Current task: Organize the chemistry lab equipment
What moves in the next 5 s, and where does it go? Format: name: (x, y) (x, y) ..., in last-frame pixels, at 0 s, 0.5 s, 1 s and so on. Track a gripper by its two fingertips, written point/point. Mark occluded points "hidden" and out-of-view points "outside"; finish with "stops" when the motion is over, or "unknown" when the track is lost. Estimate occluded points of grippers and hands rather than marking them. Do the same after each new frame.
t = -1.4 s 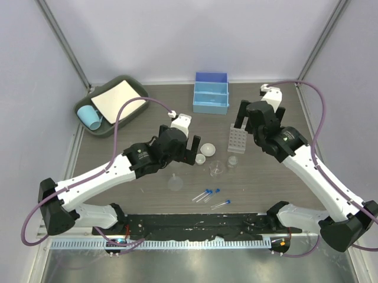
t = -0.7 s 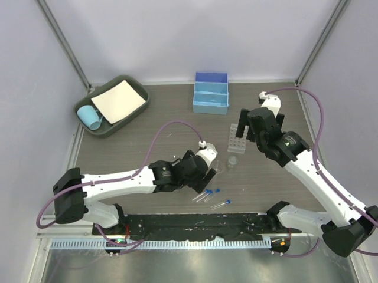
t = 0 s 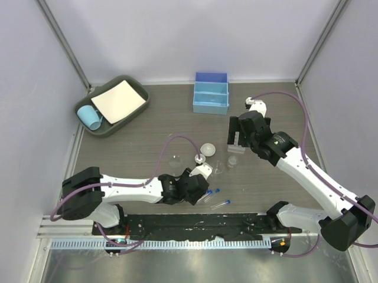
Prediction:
blue-capped test tube: (204, 197) hidden hidden hidden hidden hidden hidden hidden hidden hidden (203, 180)
blue-capped test tube: (200, 195) hidden hidden hidden hidden hidden hidden hidden hidden hidden (193, 189)
robot's left gripper: (187, 186)/(197, 194) (190, 188)/(199, 196) (193, 190)/(201, 197) (195, 190)/(203, 197) (197, 191)/(203, 197) (198, 192)/(202, 196) (195, 191)/(197, 193) (192, 192)/(196, 195) (197, 191)/(199, 193) (196, 193)/(196, 193) (199, 185)/(199, 186)
robot's right gripper: (231, 136)/(253, 136) (230, 138)/(251, 138) (228, 139)/(250, 139) (227, 140)/(249, 140) (226, 141)/(247, 140) (225, 142)/(246, 141) (224, 143)/(245, 142) (223, 143)/(245, 142) (223, 143)/(244, 142) (223, 144)/(244, 142) (219, 152)/(238, 149)

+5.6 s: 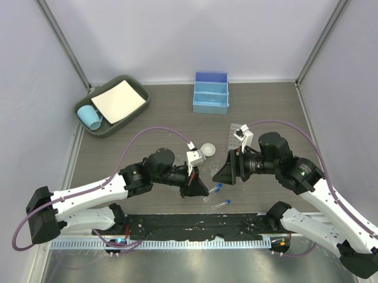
blue-capped test tube: (212, 190) (210, 190) hidden hidden (238, 116) (243, 118) (246, 123) (246, 125) (246, 125) (246, 126) hidden
robot's left gripper: (208, 192)/(208, 193) (208, 192)/(208, 192) (209, 191)/(209, 191) (206, 174)/(210, 189) (173, 158)/(191, 165) (160, 164)/(180, 168) (159, 165)/(179, 169) (159, 165)/(179, 169) (159, 165)/(179, 169) (158, 166)/(179, 170) (163, 166)/(182, 170)
robot's right gripper: (213, 178)/(222, 173) (213, 186)/(218, 182) (215, 185)/(216, 184) (212, 173)/(213, 172) (228, 125)/(230, 126) (244, 116)/(246, 116) (246, 120)/(249, 121) (247, 121)/(249, 121) (247, 123)/(249, 123) (244, 123)/(251, 125) (243, 122)/(254, 124)

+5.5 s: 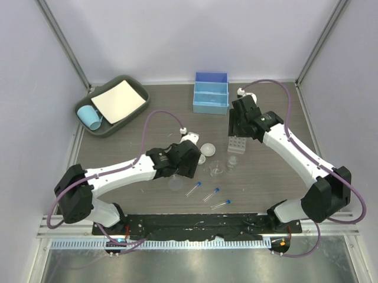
blue-capped test tube: (193, 189) (193, 189) (193, 189) (197, 189) (202, 189) (207, 194) (211, 197) (213, 196) hidden hidden (225, 146)
robot's left gripper: (179, 165)/(192, 171) (190, 177)/(200, 183) (191, 183)/(200, 189) (196, 186)/(198, 187) (200, 182)/(200, 183) (213, 191)/(213, 192) (217, 197)/(218, 197) (219, 193)/(220, 194) (219, 194)/(219, 194) (209, 178)/(218, 195) (174, 160)/(194, 171)
robot's right gripper: (232, 132)/(243, 132) (235, 137)/(246, 137) (235, 142)/(246, 142) (232, 146)/(244, 145) (234, 147)/(246, 146) (225, 167)/(235, 164) (221, 188)/(228, 185) (219, 190)/(224, 189) (220, 190)/(221, 190) (218, 174)/(219, 174) (229, 138)/(230, 138)

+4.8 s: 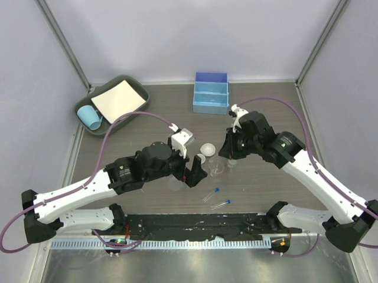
blue-capped test tube: hidden (231, 141) (242, 131) (245, 126) (245, 124) (245, 125) (245, 126) (246, 127) (245, 129) (245, 130) hidden
robot's left gripper: (191, 160)/(207, 175) (168, 162)/(188, 172) (165, 164)/(185, 174) (165, 165)/(186, 175) stops
robot's right gripper: (221, 153)/(222, 153) (241, 128)/(242, 128) (247, 126)/(249, 126) (247, 125)/(249, 125) (247, 123)/(249, 123) (247, 123)/(249, 123) (248, 124)/(249, 124) (249, 126)/(250, 126) (248, 127)/(249, 127) (247, 129)/(248, 129) (242, 132)/(252, 133)

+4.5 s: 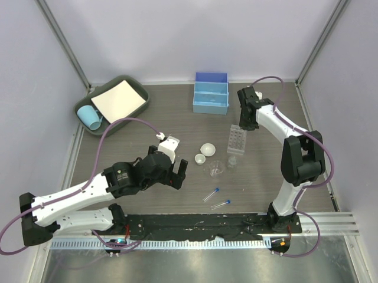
blue-capped test tube: (211, 195) (211, 195) (211, 195) (211, 195) hidden hidden hidden (203, 195) stops
robot's left gripper: (165, 166)/(185, 176) (166, 167)/(186, 177) (178, 171)/(197, 182) (194, 182)/(208, 192) (201, 191)/(212, 199) (207, 193)/(210, 195) (201, 195)/(201, 195) (202, 197)/(203, 197) stops
robot's right gripper: (247, 129)/(248, 130) (242, 132)/(252, 133) (234, 130)/(247, 131) (235, 144)/(249, 143) (235, 149)/(248, 148) (234, 151)/(247, 150) (230, 152)/(243, 151) (221, 169)/(230, 166) (216, 189)/(221, 186) (212, 192)/(216, 189) (208, 193)/(212, 190)

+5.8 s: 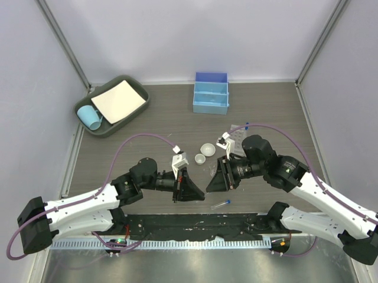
blue-capped test tube: (205, 194) hidden hidden hidden (242, 129) (244, 127) (244, 129) (244, 132) stops
robot's left gripper: (204, 196)/(204, 196) (204, 196)/(204, 196) (192, 170)/(204, 181) (164, 164)/(184, 170) (164, 166)/(184, 172) (164, 166)/(184, 172) (164, 166)/(184, 172) (165, 166)/(184, 173) (165, 166)/(185, 173) (167, 168)/(187, 175) (193, 175)/(211, 187)
robot's right gripper: (207, 190)/(209, 188) (208, 189)/(208, 189) (208, 169)/(209, 168) (237, 134)/(239, 134) (245, 127)/(247, 127) (247, 126)/(248, 126) (247, 127)/(249, 128) (247, 130)/(248, 130) (246, 133)/(248, 133) (243, 132)/(253, 134) (240, 129)/(252, 130)

